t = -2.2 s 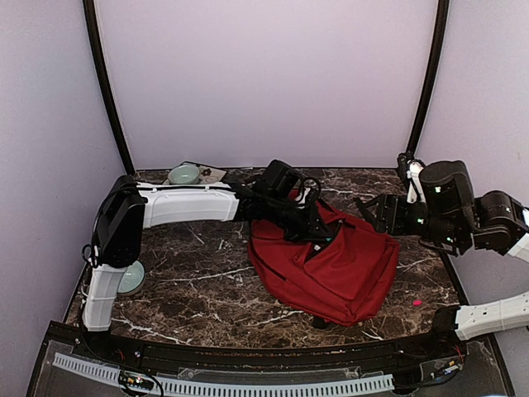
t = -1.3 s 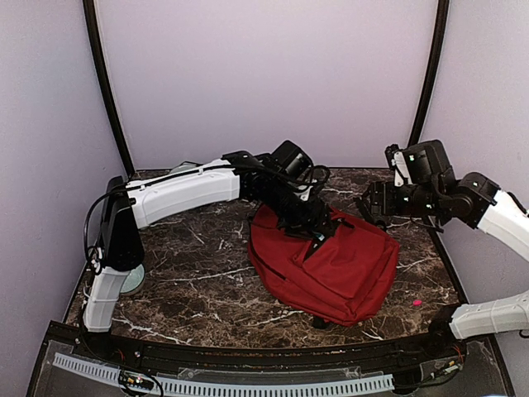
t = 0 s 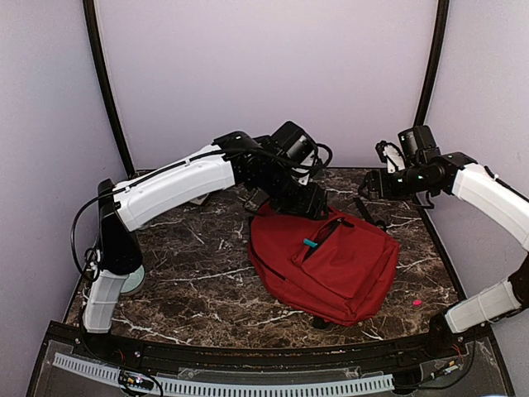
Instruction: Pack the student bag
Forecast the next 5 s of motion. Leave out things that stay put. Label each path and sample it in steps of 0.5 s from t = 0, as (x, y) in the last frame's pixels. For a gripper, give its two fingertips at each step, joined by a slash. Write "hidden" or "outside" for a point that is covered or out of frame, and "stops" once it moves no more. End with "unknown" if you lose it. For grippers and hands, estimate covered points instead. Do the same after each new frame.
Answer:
robot's left gripper: (303, 215)/(327, 218) (307, 236)/(324, 239) (307, 233)/(321, 236) (304, 242)/(315, 244) (322, 247)/(331, 248) (315, 243)/(334, 245) (279, 236)/(301, 238) (258, 240)/(281, 244) (246, 239)/(268, 241) (244, 252)/(260, 254) (251, 272)/(266, 274)
robot's right gripper: (359, 191)/(381, 192) (365, 190)/(388, 190) (372, 196)/(395, 195) (378, 200)/(402, 200) (382, 206)/(406, 205) (364, 210)/(385, 212) (348, 217)/(364, 213) (347, 229)/(357, 223) (343, 230)/(349, 225) (344, 228)/(344, 228) (341, 231)/(341, 230)

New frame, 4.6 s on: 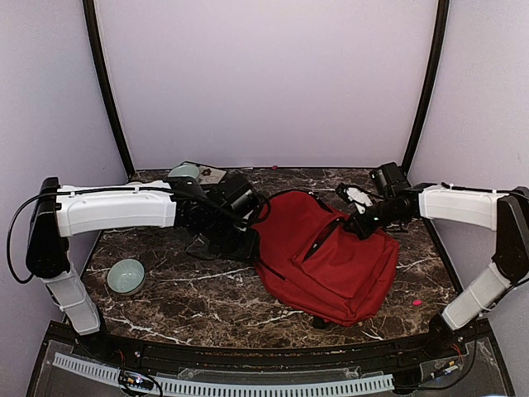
red backpack: (322, 258) (326, 260) (331, 266) (332, 267) (333, 272) (333, 276) (332, 284) (329, 285) stops
robot's left gripper: (242, 257)/(258, 259) (253, 275)/(268, 278) (266, 284)/(278, 286) (272, 272)/(285, 274) (274, 272)/(287, 274) (273, 272)/(286, 274) (275, 261)/(286, 262) (273, 244)/(287, 244) (270, 267)/(290, 268) (285, 284)/(303, 286) (298, 285)/(299, 285)
robot's right gripper: (344, 228)/(344, 228) (341, 232)/(341, 232) (325, 251)/(325, 251) (322, 244)/(322, 244) (295, 283)/(295, 283) (286, 292)/(286, 292) (276, 300)/(276, 300) (289, 286)/(303, 271) (334, 240)/(357, 232) (325, 240)/(350, 234) (323, 262)/(340, 252)

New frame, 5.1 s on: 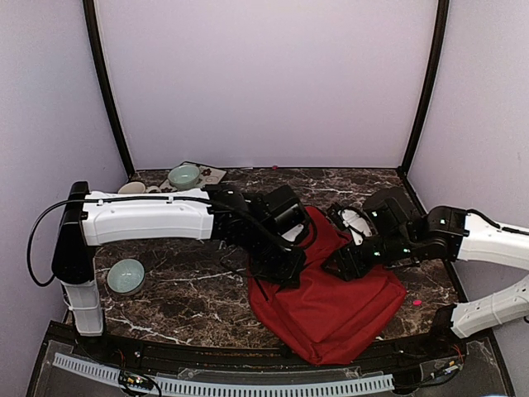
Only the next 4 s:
red backpack: (325, 285) (325, 285) (325, 285) (323, 281) (321, 274) (320, 232) stops
robot's left gripper: (296, 285)/(297, 285) (290, 279)/(291, 279) (285, 284)/(286, 284) (270, 295)/(271, 296) (270, 267)/(295, 273) (228, 218)/(253, 220) (194, 193)/(225, 196) (123, 204)/(157, 209) (105, 203)/(139, 200)
robot's right gripper: (323, 266)/(339, 254) (325, 267)/(332, 260) (329, 262)/(329, 262) (332, 258)/(332, 258) (324, 237)/(324, 237) (327, 193)/(327, 193) (330, 165)/(351, 160) (392, 169)/(424, 170) (394, 184)/(421, 195)

